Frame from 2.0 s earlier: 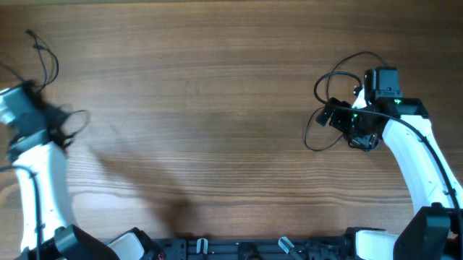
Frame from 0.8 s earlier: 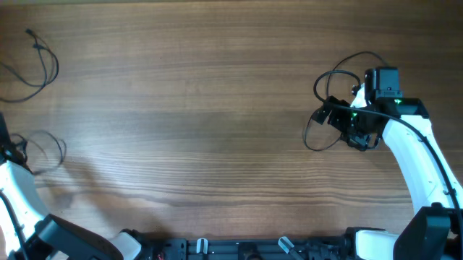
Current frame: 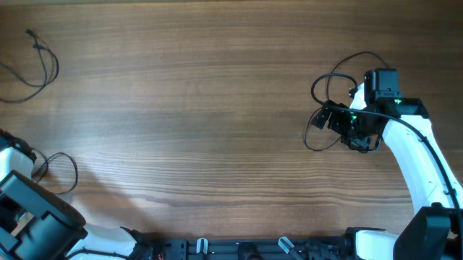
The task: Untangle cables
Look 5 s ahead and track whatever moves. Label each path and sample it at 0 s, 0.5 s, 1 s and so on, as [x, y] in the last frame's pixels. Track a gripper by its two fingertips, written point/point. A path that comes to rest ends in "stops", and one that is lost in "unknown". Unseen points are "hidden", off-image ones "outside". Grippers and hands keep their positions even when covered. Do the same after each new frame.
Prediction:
thin black cable: [45, 176] [41, 185] [39, 193] [38, 196] [39, 207] [39, 213] [39, 214] [40, 212] [57, 167] [81, 87] [51, 118]
robot's left gripper: outside outside/[26, 114] [71, 189]/[71, 160] [77, 208]/[74, 177] [39, 231]/[27, 201] [26, 225]/[25, 194] [19, 223]/[19, 204] [11, 209]/[11, 208] [41, 83]/[41, 83] [93, 49]/[93, 49] outside

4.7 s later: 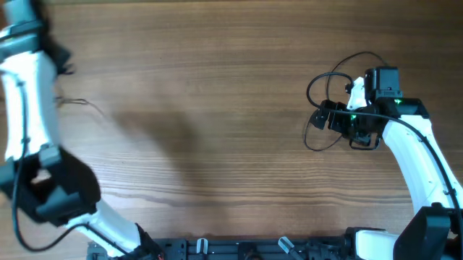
thin black cable: [64, 100] [43, 130] [34, 143] [33, 144] [35, 147] [26, 137] [40, 131] [45, 133] [42, 143] stops
knotted black USB cable: [347, 100] [347, 100] [347, 100] [347, 100] [347, 100] [347, 100] [347, 100] [347, 100] [347, 100] [341, 98] [302, 96]
robot's left gripper: [43, 73]/[43, 73] [5, 144]/[1, 114] [3, 184]/outside outside outside outside [18, 119]/[18, 119] outside [66, 110]/[82, 79] [160, 84]/[191, 69] [138, 84]/[168, 67]
robot's right gripper: [312, 120]/[341, 132] [312, 119]/[341, 131] [312, 120]/[341, 133] [312, 121]/[341, 133] [310, 120]/[339, 135] [310, 119]/[338, 135] [310, 118]/[338, 132] [310, 116]/[338, 128] [314, 103]/[343, 117] [338, 117]/[357, 143] [272, 111]/[273, 111]

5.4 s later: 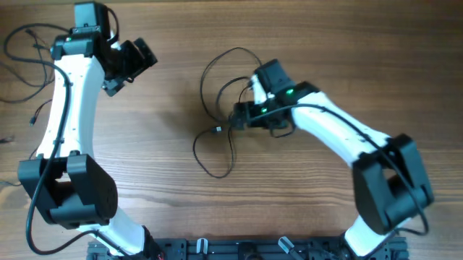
knotted black USB cable: [226, 112] [226, 112] [226, 112] [170, 84] [114, 56] [113, 63] [112, 69] [111, 73] stops
robot's left gripper: [128, 82]/[156, 61] [204, 94]/[237, 91] [235, 118]/[237, 120] [141, 41]/[141, 41] [117, 43]/[117, 43] [103, 64]/[133, 57] [90, 33]/[133, 30] [115, 100]/[156, 103] [125, 127]/[161, 122] [125, 128]/[161, 122] [119, 135]/[158, 133]
robot's right gripper: [234, 121]/[264, 121] [325, 78]/[360, 94] [329, 87]/[363, 104] [329, 87]/[363, 104] [330, 85]/[362, 105] stops

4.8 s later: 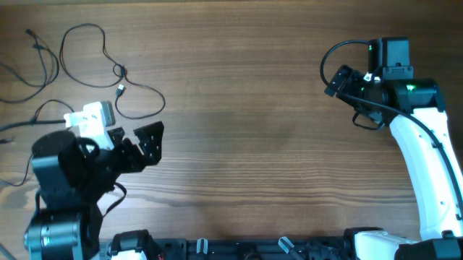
robot's left gripper: [124, 129]/[160, 124] [117, 139]/[157, 140] [111, 164]/[157, 175] [103, 193]/[150, 200] [101, 155]/[147, 160] [123, 132]/[162, 136] [130, 136]/[167, 140] stops
robot's right gripper: [332, 85]/[365, 105] [332, 85]/[365, 105] [332, 85]/[365, 105] [332, 85]/[365, 105] [332, 85]/[365, 105] [332, 85]/[365, 105] [332, 85]/[365, 105] [332, 85]/[365, 105] [337, 78]/[371, 98] [362, 104]/[403, 111] [348, 129]/[382, 135]

